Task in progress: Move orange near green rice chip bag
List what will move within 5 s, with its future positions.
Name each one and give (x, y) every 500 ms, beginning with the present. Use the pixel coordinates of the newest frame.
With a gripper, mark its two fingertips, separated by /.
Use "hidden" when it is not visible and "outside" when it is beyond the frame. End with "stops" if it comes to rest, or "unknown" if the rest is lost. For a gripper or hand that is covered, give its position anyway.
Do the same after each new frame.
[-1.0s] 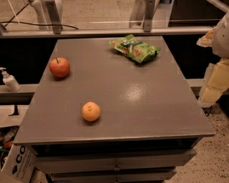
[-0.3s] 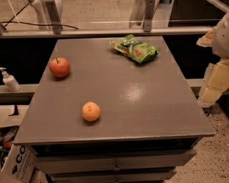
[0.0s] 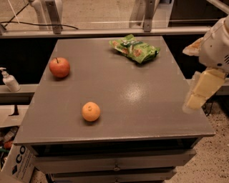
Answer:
orange: (91, 112) (91, 112) (91, 112) (91, 112) (91, 112) (91, 112) (91, 112) (91, 112) (91, 112) (98, 108) (118, 100)
robot gripper: (186, 110)/(184, 52) (159, 121)/(157, 65) (142, 127)/(137, 71) (136, 127)/(134, 72) (125, 128)/(125, 75) (112, 130)/(113, 78) (101, 133)/(104, 83) (91, 133)/(95, 88) (83, 123)/(87, 99) (90, 116)/(93, 99) (110, 105)/(114, 91)

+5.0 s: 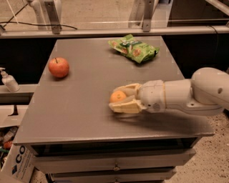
orange: (118, 100) (129, 86) (140, 73) (148, 62) (150, 56) (152, 50) (154, 52) (155, 55) (153, 58) stops
robot gripper: (110, 105)/(114, 91) (121, 92)/(126, 78) (131, 78)/(138, 65) (139, 66)/(147, 54) (141, 60)/(150, 49) (143, 54)/(152, 44) (146, 55)/(155, 45) (147, 58)/(156, 49) (146, 61)/(155, 52) stops

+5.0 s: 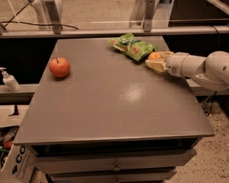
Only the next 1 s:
robot gripper: (146, 62)/(156, 53) (143, 71)/(169, 47) (145, 70)/(171, 46)

